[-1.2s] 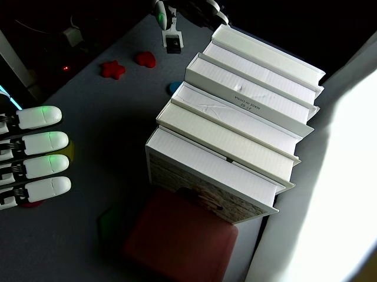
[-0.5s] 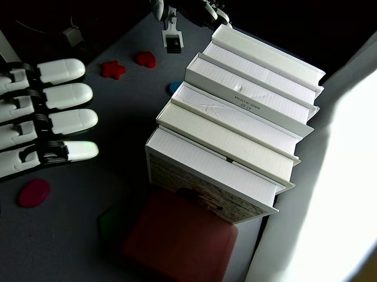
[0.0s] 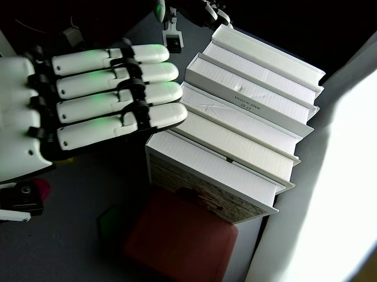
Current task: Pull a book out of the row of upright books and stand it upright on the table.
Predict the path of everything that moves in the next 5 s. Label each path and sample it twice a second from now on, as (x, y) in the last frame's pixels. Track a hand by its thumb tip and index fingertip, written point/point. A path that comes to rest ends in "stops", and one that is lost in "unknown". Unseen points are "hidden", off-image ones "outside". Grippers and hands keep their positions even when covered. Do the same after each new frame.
white book with black figure picture: (222, 141) (206, 130) (190, 119) (178, 112) (169, 108) (166, 106) (159, 105) (148, 103) (128, 98) (96, 88) (64, 78)
book with brown photo cover: (204, 184) (204, 185) (203, 185) (204, 185) (204, 185) (204, 184) (201, 189) (195, 196) (191, 200) stops
cream book: (214, 162) (213, 162) (213, 162) (213, 162) (214, 162) (214, 162) (211, 166) (207, 174) (204, 178) stops
white book with column logo: (232, 122) (232, 122) (232, 122) (232, 122) (232, 122) (232, 122) (231, 120) (228, 116) stops
left robot hand: (103, 134)/(184, 112) (92, 122)/(172, 98) (81, 110)/(160, 83) (76, 99)/(151, 64) (74, 88)/(144, 44) (82, 95)/(153, 25) (88, 101)/(151, 28) (89, 97)/(135, 45) (78, 88)/(111, 51) (48, 69)/(77, 38) (18, 51)/(43, 25)
right robot hand: (161, 21)/(232, 27) (162, 21)/(232, 27) (162, 20)/(232, 28) (163, 19)/(233, 28) (164, 19)/(234, 28) (165, 20)/(232, 27) (166, 21)/(227, 25) (165, 21)/(221, 24) (165, 22)/(218, 23) stops

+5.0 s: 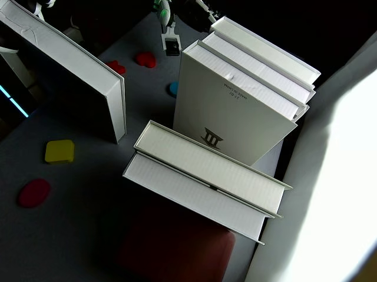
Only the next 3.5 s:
white book with black figure picture: (64, 78) (83, 87) (104, 97) (116, 107) (123, 109) (138, 104) (104, 156) (94, 174)
cream book: (204, 179) (204, 179) (204, 179) (204, 179) (207, 179) (212, 180) stops
left robot hand: (18, 51)/(43, 25) (43, 59)/(80, 36) (70, 69)/(120, 50) (80, 75)/(130, 66) (90, 77)/(135, 69) (107, 71)/(152, 61) (95, 56)/(166, 28) (61, 79)/(136, 45)
right robot hand: (166, 25)/(216, 23) (166, 28)/(216, 23) (167, 31)/(216, 24) (168, 30)/(216, 24) (170, 30)/(216, 23) (175, 36)/(216, 21) (172, 37)/(213, 21) (167, 25)/(218, 21)

